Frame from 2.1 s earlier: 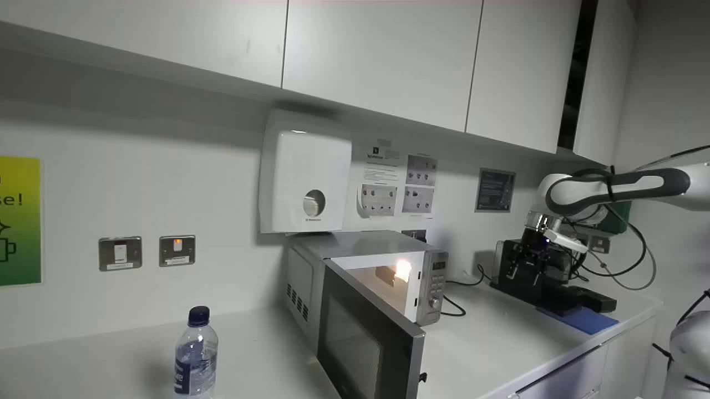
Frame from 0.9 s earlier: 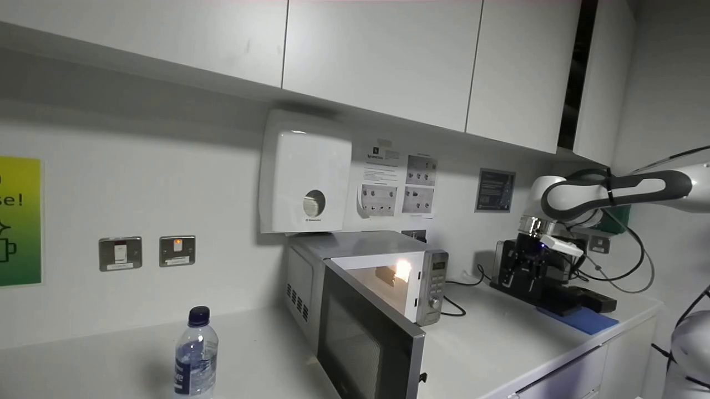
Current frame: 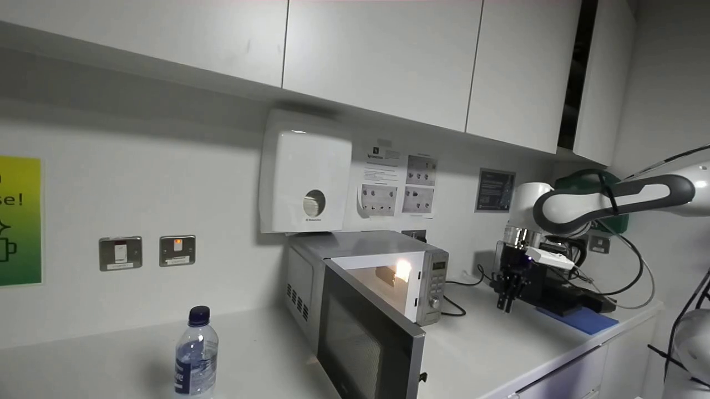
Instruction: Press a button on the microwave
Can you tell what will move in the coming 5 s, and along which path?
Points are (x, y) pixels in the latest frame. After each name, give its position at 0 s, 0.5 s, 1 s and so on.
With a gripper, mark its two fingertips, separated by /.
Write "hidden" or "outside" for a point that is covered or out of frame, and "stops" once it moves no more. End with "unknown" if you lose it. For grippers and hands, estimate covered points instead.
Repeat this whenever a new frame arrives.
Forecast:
gripper: (506, 311)/(500, 310) (479, 299)/(479, 299) (463, 284)/(463, 284) (455, 277)/(455, 277) (448, 277)/(448, 277) (449, 278)/(448, 278) (449, 280)/(449, 280) (448, 284)/(448, 284) (443, 282)/(442, 282) stops

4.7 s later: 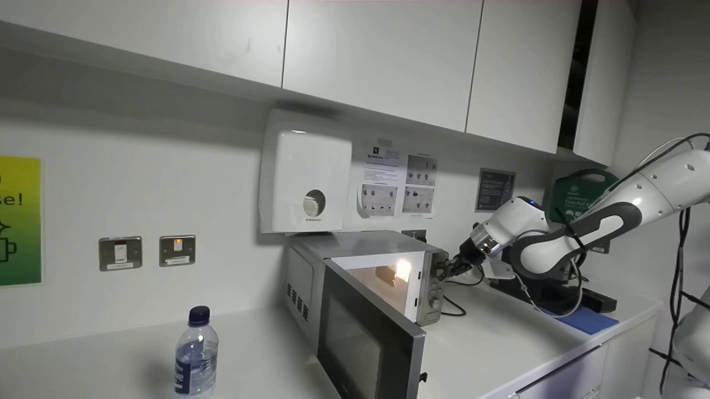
gripper: (439, 280)/(439, 280) (438, 280)/(438, 280) (436, 282)/(436, 282) (435, 284)/(435, 284) (435, 284)/(435, 284) (436, 277)/(436, 278) (437, 268)/(437, 268) (438, 261)/(438, 261) (458, 261)/(458, 261) (485, 264)/(485, 264) (502, 265)/(502, 265)

